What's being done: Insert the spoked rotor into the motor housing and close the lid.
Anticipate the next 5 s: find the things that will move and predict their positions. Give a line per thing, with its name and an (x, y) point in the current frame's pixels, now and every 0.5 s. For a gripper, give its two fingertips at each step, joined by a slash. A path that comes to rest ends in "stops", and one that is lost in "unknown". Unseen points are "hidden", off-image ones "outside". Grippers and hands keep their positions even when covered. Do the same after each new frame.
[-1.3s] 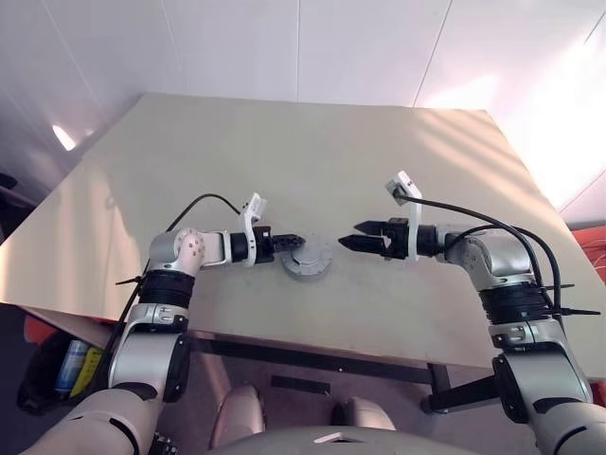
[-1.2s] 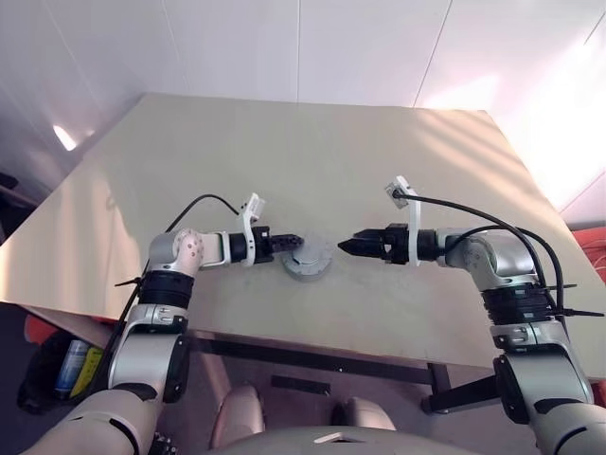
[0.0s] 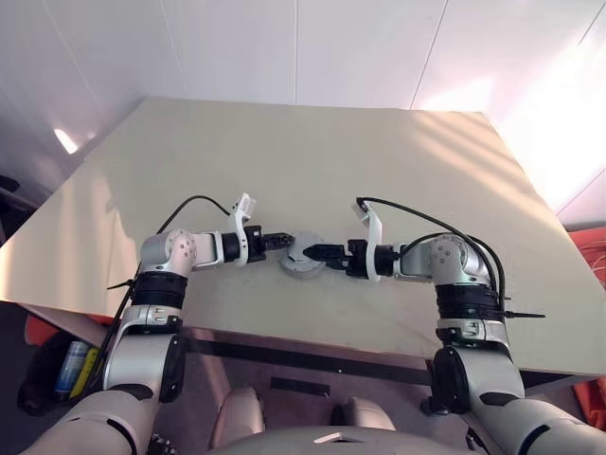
round gray motor housing with lid: (303, 254) (302, 251) (300, 248) (299, 245) (300, 236) (299, 220) (291, 193) (287, 187) (281, 188) (277, 191) (264, 189)
left gripper: (295, 239)/(292, 243) (291, 237)/(287, 241) (287, 235)/(283, 239) (283, 230)/(280, 235) (272, 212)/(269, 217) (262, 198)/(259, 203) (256, 195)/(253, 201) (260, 181)/(262, 199) (268, 175)/(271, 202) (272, 177)/(272, 202) (258, 178)/(258, 199)
right gripper: (302, 252)/(320, 260) (299, 243)/(317, 256) (299, 238)/(317, 252) (300, 234)/(316, 248) (301, 221)/(313, 239) (302, 204)/(310, 224) (298, 178)/(302, 200) (294, 171)/(299, 194) (286, 171)/(292, 194) (282, 173)/(289, 196) (288, 170)/(296, 193)

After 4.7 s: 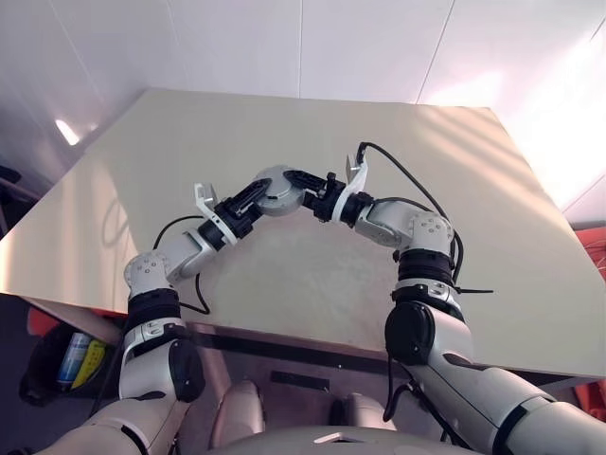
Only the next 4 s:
round gray motor housing with lid: (277, 191) (251, 188) (219, 184) (186, 204) (175, 211) (167, 213) (166, 212) (180, 207) (178, 207)
left gripper: (272, 179)/(271, 200) (245, 177)/(246, 197) (211, 175)/(215, 194) (178, 194)/(183, 212) (162, 196)/(167, 215) (148, 191)/(151, 214) (131, 193)/(131, 208) (228, 172)/(200, 170) (277, 213)/(253, 194)
right gripper: (282, 173)/(289, 196) (295, 167)/(303, 191) (310, 160)/(321, 183) (313, 163)/(325, 186) (312, 167)/(324, 189) (312, 172)/(324, 193) (316, 174)/(331, 187) (347, 185)/(368, 174) (373, 222)/(390, 200)

